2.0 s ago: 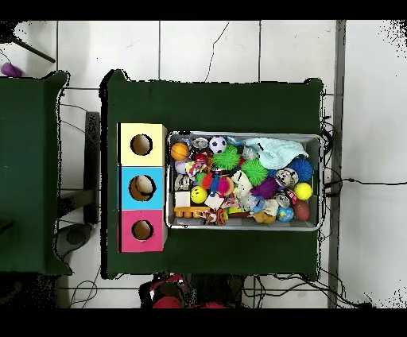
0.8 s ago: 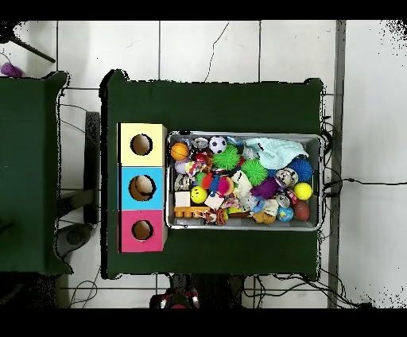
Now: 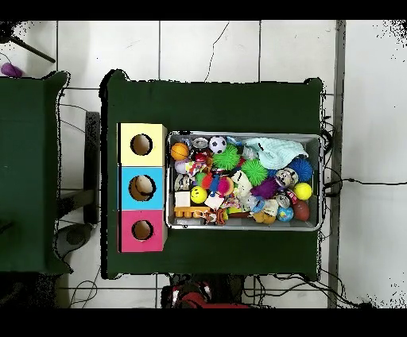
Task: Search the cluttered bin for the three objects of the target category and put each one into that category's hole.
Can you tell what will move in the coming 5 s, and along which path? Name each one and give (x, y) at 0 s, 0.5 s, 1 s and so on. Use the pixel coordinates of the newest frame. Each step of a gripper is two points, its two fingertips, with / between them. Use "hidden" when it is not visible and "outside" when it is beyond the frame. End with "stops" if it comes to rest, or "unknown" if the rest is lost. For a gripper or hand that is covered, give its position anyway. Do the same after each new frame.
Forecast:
gripper: (191, 281)/(191, 281) (190, 269)/(190, 269) (188, 260)/(188, 260) (190, 258)/(190, 258) (197, 257)/(197, 257) (205, 252)/(205, 252) (199, 246)/(199, 246) (192, 240)/(192, 240) (191, 233)/(191, 233) (196, 231)/(196, 231) (209, 229)/(209, 229)

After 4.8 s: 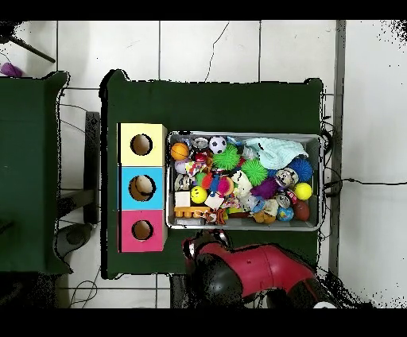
gripper: (203, 230)/(203, 230) (210, 227)/(210, 227) (205, 222)/(205, 222) (198, 214)/(198, 214) (193, 204)/(193, 204) (193, 199)/(193, 199) (183, 200)/(183, 200) (163, 197)/(163, 197) (160, 187)/(160, 187) (182, 181)/(182, 181) (231, 187)/(231, 187)

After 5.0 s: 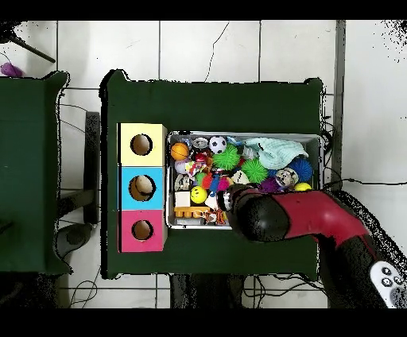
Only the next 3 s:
gripper: (231, 186)/(231, 186) (252, 202)/(252, 202) (245, 213)/(245, 213) (242, 218)/(242, 218) (239, 212)/(239, 212) (235, 200)/(235, 200) (235, 189)/(235, 189)

